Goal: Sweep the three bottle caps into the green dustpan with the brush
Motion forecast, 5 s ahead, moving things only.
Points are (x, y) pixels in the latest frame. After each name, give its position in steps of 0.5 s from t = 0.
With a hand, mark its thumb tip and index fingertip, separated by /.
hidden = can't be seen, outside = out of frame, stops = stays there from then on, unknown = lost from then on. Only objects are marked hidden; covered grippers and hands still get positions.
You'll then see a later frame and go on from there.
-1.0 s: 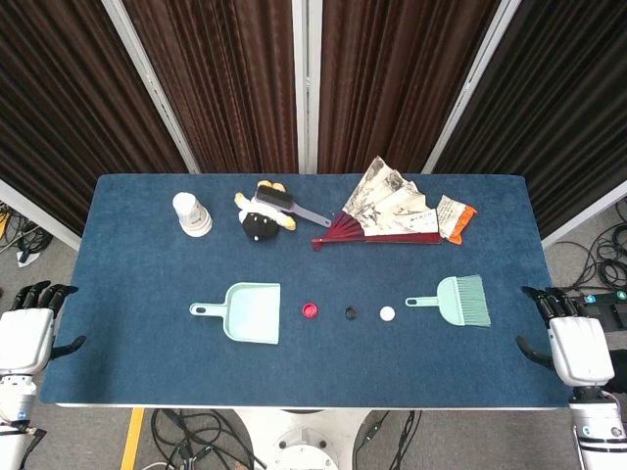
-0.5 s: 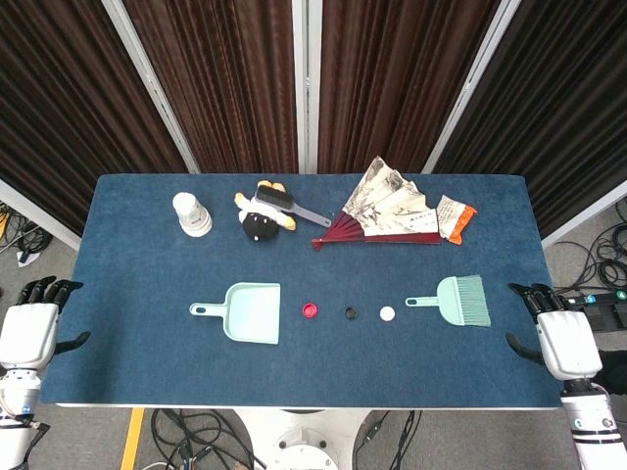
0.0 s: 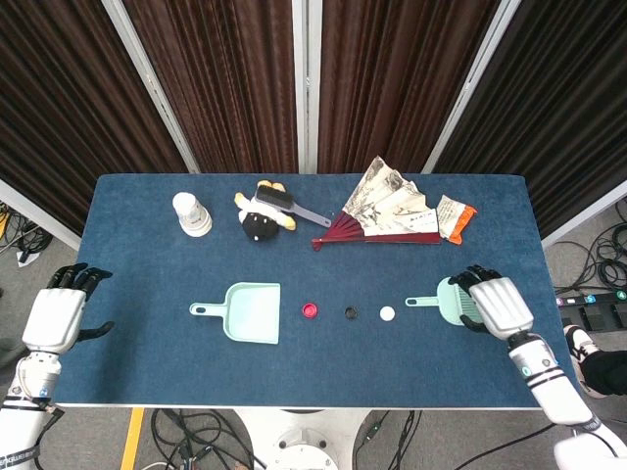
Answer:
green hand brush: (458, 302) (458, 302) (458, 302) (458, 302) (455, 295) (454, 268) (456, 252) (457, 256) (458, 260) (448, 275) (419, 294)
left robot hand: (113, 323)/(112, 274) (112, 327)/(111, 278) (108, 328)/(106, 279) (107, 329)/(105, 280) (128, 318)/(130, 270) (173, 305)/(181, 269) (200, 319)/(214, 285) (205, 321)/(214, 297) (207, 321)/(216, 298) (210, 321)/(219, 299) (216, 316)/(225, 297)
right robot hand: (462, 317)/(449, 281) (423, 302)/(411, 279) (421, 303)/(410, 283) (421, 304)/(411, 285) (423, 299)/(414, 281) (432, 280)/(422, 258) (434, 263)/(425, 242) (436, 267)/(426, 245) (438, 270)/(428, 248) (427, 281)/(418, 260) (399, 300)/(388, 279)

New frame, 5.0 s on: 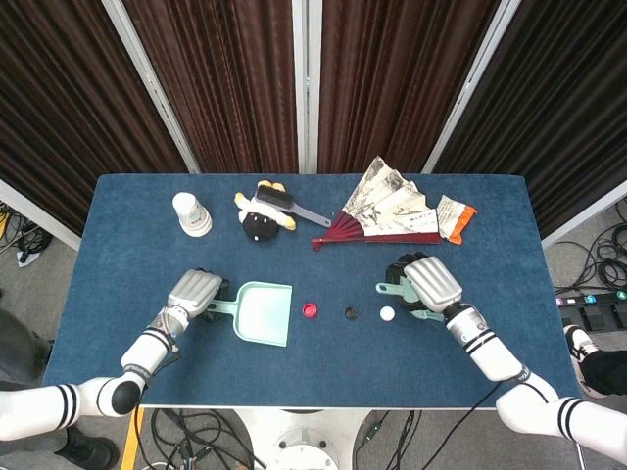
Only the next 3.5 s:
green dustpan: (258, 312) (265, 307) (274, 310) (281, 312) (285, 314) (286, 312) stops
green hand brush: (419, 294) (405, 303) (375, 308) (340, 305) (308, 304) (314, 301) (368, 288) (395, 290)
red bottle cap: (310, 310) (310, 310) (310, 310) (315, 310) hidden (285, 306) stops
black bottle cap: (351, 313) (351, 313) (351, 313) hidden hidden (297, 312) stops
white bottle cap: (387, 313) (387, 313) hidden hidden (302, 331) (301, 329) stops
left robot hand: (216, 316)/(225, 297) (225, 308)/(233, 291) (234, 311)/(242, 293) (242, 313)/(251, 294) (246, 315)/(254, 296) (247, 315)/(255, 294) (244, 312)/(258, 282) (227, 301)/(241, 258)
right robot hand: (399, 300)/(388, 279) (382, 308)/(373, 288) (353, 315)/(347, 297) (321, 311)/(313, 292) (291, 309)/(285, 291) (295, 305)/(291, 288) (350, 294)/(342, 275) (384, 295)/(368, 273)

